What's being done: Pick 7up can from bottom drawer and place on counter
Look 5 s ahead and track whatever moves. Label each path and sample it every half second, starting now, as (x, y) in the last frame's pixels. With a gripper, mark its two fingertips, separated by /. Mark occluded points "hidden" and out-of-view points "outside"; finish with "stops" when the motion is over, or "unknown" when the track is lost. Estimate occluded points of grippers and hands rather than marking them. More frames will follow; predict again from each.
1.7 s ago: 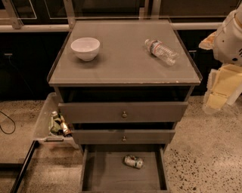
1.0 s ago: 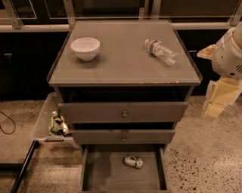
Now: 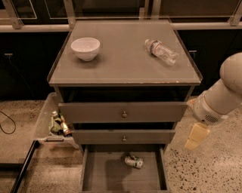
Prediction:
robot gripper: (186, 103)/(188, 148) (183, 119)/(182, 161) (182, 126)/(181, 165) (184, 129)/(182, 166) (185, 132)/(184, 167) (182, 132)/(182, 165) (180, 133)/(181, 166) (178, 135)/(178, 168) (172, 137)/(169, 172) (165, 140)/(160, 176) (160, 143)/(153, 179)

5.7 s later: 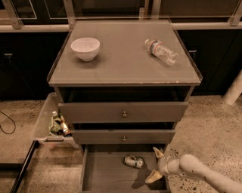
7up can: (134, 162) (134, 162) (134, 162) (134, 162) (134, 162) (134, 162) (133, 162) (133, 161) (133, 163) (133, 162) (131, 157)
robot gripper: (153, 147)/(146, 182) (147, 147)/(141, 181) (141, 147)/(136, 179) (137, 147)/(133, 178) (138, 148)/(133, 179) (135, 153)/(132, 172) (133, 155)/(132, 168) (134, 154)/(132, 167) (134, 156)/(132, 169) (134, 155)/(133, 169) (132, 149)/(131, 165)

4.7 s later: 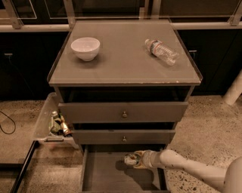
7up can: (133, 159) (130, 157) (127, 156) (126, 157) (125, 157) (124, 145) (128, 127) (137, 114) (137, 109) (141, 85) (144, 61)
robot gripper: (135, 152)/(133, 167) (131, 149)/(130, 165) (129, 147)/(127, 165) (128, 149)/(127, 166) (127, 148)/(126, 167) (126, 135)/(125, 155) (132, 116)/(129, 138) (141, 105)/(137, 126) (141, 100)/(137, 121) (146, 75)/(140, 96) (151, 52)/(145, 74)

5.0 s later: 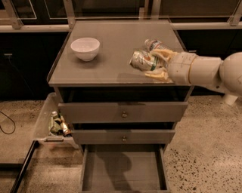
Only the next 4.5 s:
7up can: (144, 61) (145, 52) (143, 49) (142, 44) (147, 41) (149, 43) (145, 52) (142, 55) stops
robot gripper: (151, 52)/(145, 74) (150, 42)/(144, 63) (148, 40)/(141, 60) (148, 35)/(140, 54) (152, 34)/(145, 51) (154, 35)/(147, 52) (150, 43)/(144, 58) (148, 47)/(141, 62) stops

